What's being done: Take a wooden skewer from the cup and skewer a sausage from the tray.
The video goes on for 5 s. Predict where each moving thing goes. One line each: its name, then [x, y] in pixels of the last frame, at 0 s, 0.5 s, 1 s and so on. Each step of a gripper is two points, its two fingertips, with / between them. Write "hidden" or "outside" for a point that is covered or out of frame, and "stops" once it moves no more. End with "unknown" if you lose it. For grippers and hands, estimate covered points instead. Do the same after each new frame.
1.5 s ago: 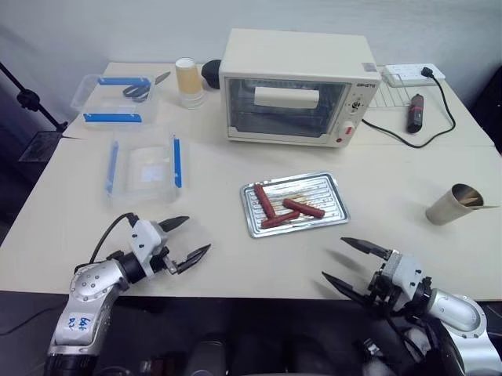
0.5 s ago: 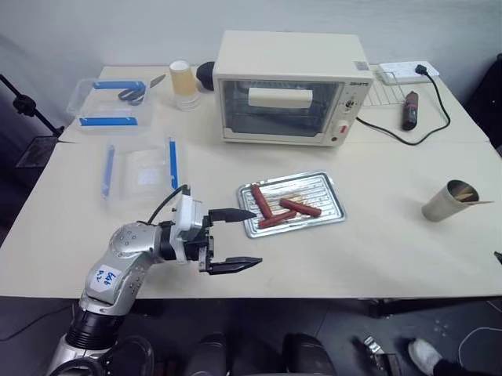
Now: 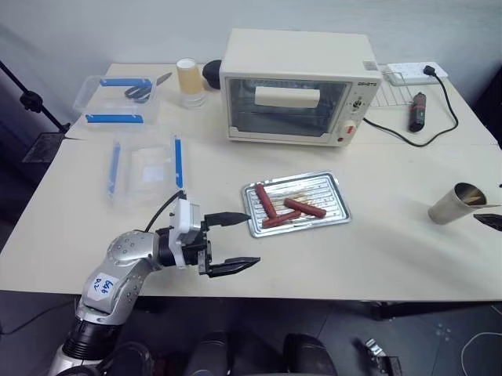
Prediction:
wooden skewer: [469, 208] [468, 206] [467, 205] [467, 204] [464, 202] [462, 199] [460, 197] [461, 194] [462, 180] [478, 161] [424, 142]
left gripper: [252, 217]/[261, 258] [250, 216]/[260, 257] [248, 214]/[260, 256] [247, 213]/[259, 255] [247, 213]/[259, 253] [246, 212]/[259, 252] [245, 212]/[258, 252] [245, 211]/[259, 251] [245, 211]/[258, 251] [243, 211]/[257, 252] [256, 174]/[272, 211]
right gripper: [499, 186]/[473, 215] [494, 189]/[474, 214] [489, 193]/[475, 213] [486, 199]/[476, 215] [484, 194]/[478, 206] [482, 189]/[480, 197] [478, 188]/[479, 191] [478, 182]/[478, 185] [474, 168]/[475, 172] outside [457, 115]/[457, 119]

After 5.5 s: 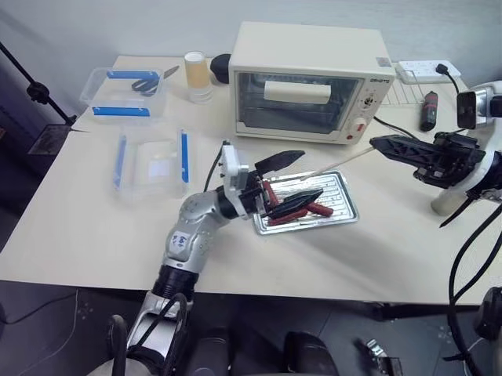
wooden skewer: [340, 163] [334, 163] [330, 162] [238, 196] [193, 219] [188, 222] [191, 224] [202, 230] [213, 237] [224, 234] [230, 235]
red sausage: [312, 206] [312, 206] [312, 206] [307, 205] [303, 205] [304, 205] [301, 205] [303, 209] [304, 213] [293, 224] [290, 227]
left gripper: [305, 152]/[323, 190] [322, 155]/[331, 175] [335, 157]/[338, 163] [239, 194]/[241, 199] [194, 218]/[196, 222] [189, 220]/[192, 224] [193, 222]/[195, 226] [203, 228]/[205, 233] [213, 234]/[215, 240] [226, 231]/[228, 237] [232, 233]/[233, 238]
right gripper: [369, 139]/[371, 143] [362, 140]/[364, 144] [356, 140]/[358, 144] [369, 202]/[363, 229] [333, 193]/[326, 224] [311, 192]/[305, 214] [304, 198]/[300, 211] [304, 203]/[303, 215] [305, 208]/[305, 219] [296, 219]/[297, 230] [293, 222]/[295, 233]

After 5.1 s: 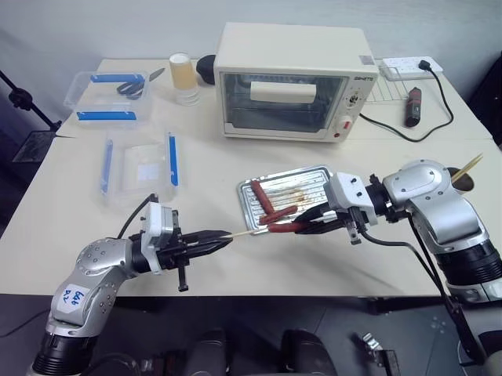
wooden skewer: [231, 236] [231, 237] [231, 238] [231, 239] [234, 237] [236, 238] [237, 240] [246, 235] [255, 232] [264, 231] [272, 228]
red sausage: [289, 227] [290, 227] [292, 227] [293, 226] [292, 227] [293, 227] [296, 227] [294, 228] [299, 227] [307, 226] [312, 225]
left gripper: [232, 233]/[233, 239] [232, 234]/[233, 240] [231, 236]/[232, 241] [231, 236]/[232, 242] [234, 234]/[235, 241] [237, 236]/[238, 242] [238, 237]/[240, 243] [247, 233]/[248, 238] [255, 229]/[257, 235] [264, 227]/[265, 233] [272, 225]/[273, 230]

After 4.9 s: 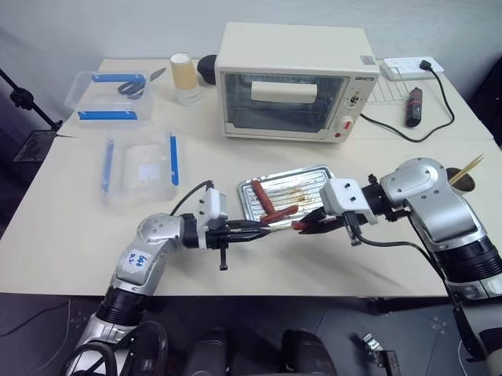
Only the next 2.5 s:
wooden skewer: [271, 229] [280, 227] [289, 226] [220, 231] [92, 155] [146, 177]
red sausage: [311, 225] [316, 224] [321, 225] [253, 222] [101, 119] [157, 156]
left gripper: [270, 226]/[271, 231] [279, 222]/[281, 228] [289, 222]/[291, 229] [220, 230]/[220, 234] [88, 161]/[94, 161] [122, 155]/[134, 152]
right gripper: [299, 222]/[299, 233] [303, 219]/[303, 231] [294, 222]/[296, 235] [310, 201]/[317, 243] [318, 169]/[309, 219] [320, 163]/[305, 211]

